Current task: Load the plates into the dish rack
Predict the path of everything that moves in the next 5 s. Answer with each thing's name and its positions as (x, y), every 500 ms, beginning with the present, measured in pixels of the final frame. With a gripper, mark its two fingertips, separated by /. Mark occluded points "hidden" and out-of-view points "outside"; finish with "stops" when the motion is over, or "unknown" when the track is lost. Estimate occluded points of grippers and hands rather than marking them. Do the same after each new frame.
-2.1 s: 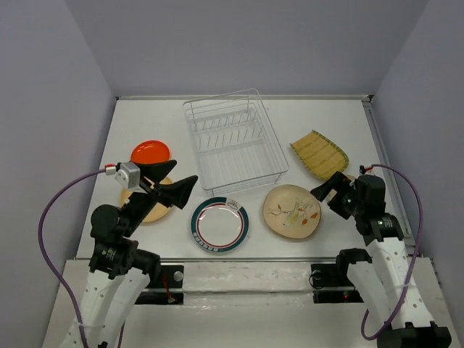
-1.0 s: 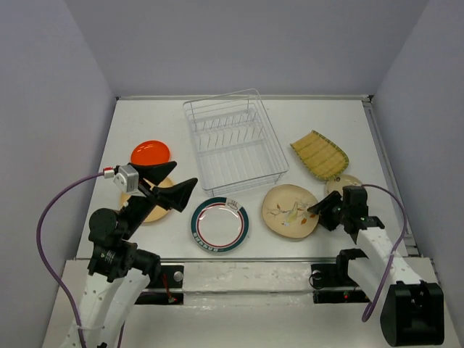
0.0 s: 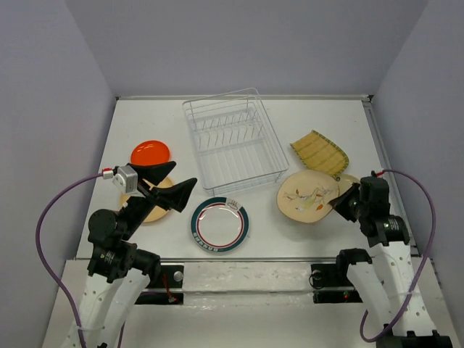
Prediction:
beige plate with bird pattern: (307, 196) (305, 146) (289, 102) (264, 96) (263, 104) (256, 110) (253, 114) stops
robot's left gripper: (175, 162)/(195, 177) (174, 160)/(194, 174) (171, 159)/(191, 168) (172, 159)/(192, 168) (173, 159)/(193, 168) (173, 159)/(193, 168) (174, 159)/(194, 167) stops
robot's right gripper: (330, 201)/(330, 201) (345, 159)/(345, 159) (312, 96)/(312, 96) (284, 87)/(284, 87) (279, 91)/(279, 91) (264, 99)/(264, 99) (251, 104)/(265, 99) (247, 107)/(268, 104) (263, 205)/(271, 205) (243, 224)/(251, 227) (246, 229)/(246, 229)

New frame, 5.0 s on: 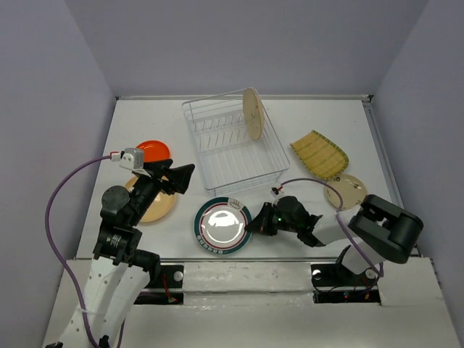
white plate with green rim: (223, 225) (236, 181) (239, 120) hidden hidden hidden hidden hidden (248, 116) stops
robot's left gripper: (172, 159)/(193, 163) (162, 158)/(184, 159) (163, 160)/(185, 161) (165, 160)/(187, 162) (165, 160)/(187, 162) (165, 160)/(187, 162) (166, 160)/(187, 162) (166, 160)/(188, 162) (168, 161)/(190, 165) (169, 164)/(190, 171) (168, 165)/(189, 173)
robot's right gripper: (244, 229)/(244, 229) (267, 185)/(267, 185) (255, 112)/(255, 112) (260, 95)/(260, 95) (255, 106)/(255, 106) (261, 110)/(261, 110) (258, 119)/(258, 119) (247, 122)/(261, 122) (344, 150)/(357, 161) (368, 191)/(376, 207) (356, 198)/(361, 208)

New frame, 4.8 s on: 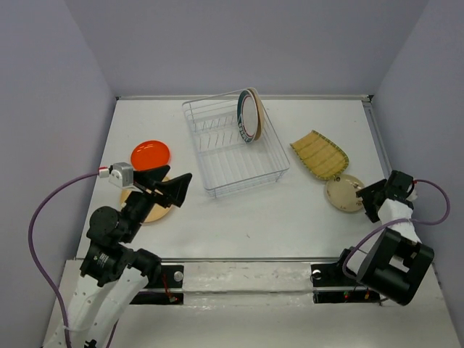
small cream plate: (346, 193) (346, 193) (348, 189) (366, 178) (336, 125) hidden hidden hidden hidden (239, 123) (239, 123)
robot's left gripper: (169, 165)/(190, 172) (164, 165)/(186, 173) (163, 165)/(185, 173) (164, 165)/(185, 173) (167, 164)/(189, 170) (164, 164)/(187, 166) (165, 164)/(187, 166) (163, 164)/(186, 165) (161, 162)/(184, 162) (111, 157)/(136, 152) (121, 169)/(147, 163)
robot's right gripper: (358, 196)/(365, 211) (362, 202)/(364, 206) (358, 202)/(360, 205) (385, 195)/(385, 195) (340, 124)/(340, 124) (250, 84)/(250, 84) (249, 99)/(249, 99) (250, 109)/(250, 109) (235, 118)/(244, 116) (165, 156)/(177, 150) (166, 185)/(178, 177)

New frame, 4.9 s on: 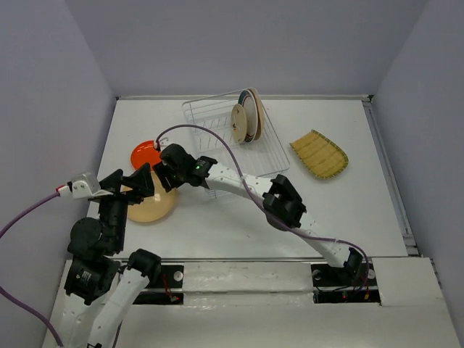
round yellow plate: (148, 196) (148, 196) (153, 179) (169, 166) (204, 160) (208, 159) (209, 163) (219, 172) (223, 173) (221, 114) (230, 100)
robot's left gripper: (120, 168)/(146, 162) (126, 169)/(152, 162) (125, 168)/(152, 162) (146, 166)/(171, 163) (171, 165)/(191, 163) (166, 164)/(189, 161) (184, 168)/(190, 167) (194, 169)/(196, 170) (189, 166)/(204, 170) (157, 163)/(181, 161) (164, 163)/(187, 163)
robot's right gripper: (164, 185)/(175, 177) (173, 187)/(174, 186) (173, 176)/(173, 176) (214, 137)/(214, 137) (229, 145)/(229, 145) (234, 144)/(234, 144) (233, 149)/(233, 149) (234, 159)/(244, 151) (231, 168)/(232, 167) (235, 114)/(237, 114) (243, 102)/(246, 102)

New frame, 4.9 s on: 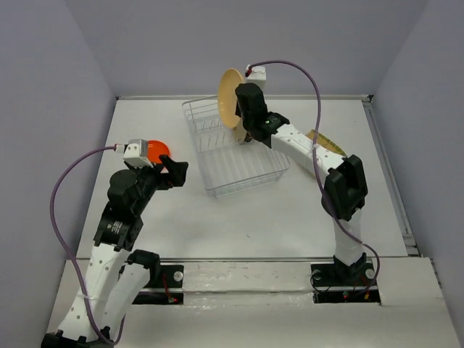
round yellow plate: (231, 99) (227, 106) hidden hidden (225, 121) stops
small orange plate: (150, 157) (150, 157) (150, 157) (150, 157) (150, 157) (150, 157) (151, 154) (155, 139) (180, 140) (208, 159) hidden
robot's left gripper: (163, 163)/(186, 163) (165, 164)/(188, 163) (164, 164)/(187, 163) (157, 165)/(180, 160) (145, 164)/(159, 152) (139, 180)/(146, 167) (141, 165)/(141, 164) (130, 140)/(130, 140) (170, 151)/(170, 151) (182, 158)/(189, 159) (173, 162)/(193, 164)
robot's right gripper: (243, 99)/(246, 100) (237, 106)/(239, 106) (231, 121)/(233, 120) (219, 125)/(237, 122) (228, 140)/(247, 134) (240, 163)/(255, 153) (235, 170)/(249, 160) (224, 172)/(238, 162) (211, 155)/(226, 146) (213, 152)/(213, 152) (217, 114)/(218, 114)

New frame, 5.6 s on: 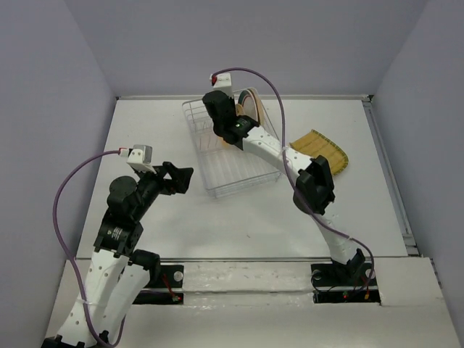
small orange plate: hidden hidden (215, 110) hidden hidden hidden hidden hidden hidden hidden (219, 128)
robot's right gripper: (227, 107)/(228, 106) (223, 108)/(224, 108) (222, 108)/(223, 107) (220, 102)/(221, 102) (210, 100)/(211, 100) (215, 111)/(216, 110) (216, 110)/(217, 110) (221, 107)/(222, 107) (220, 115)/(221, 114) (210, 115)/(225, 111) (305, 141)/(319, 147)

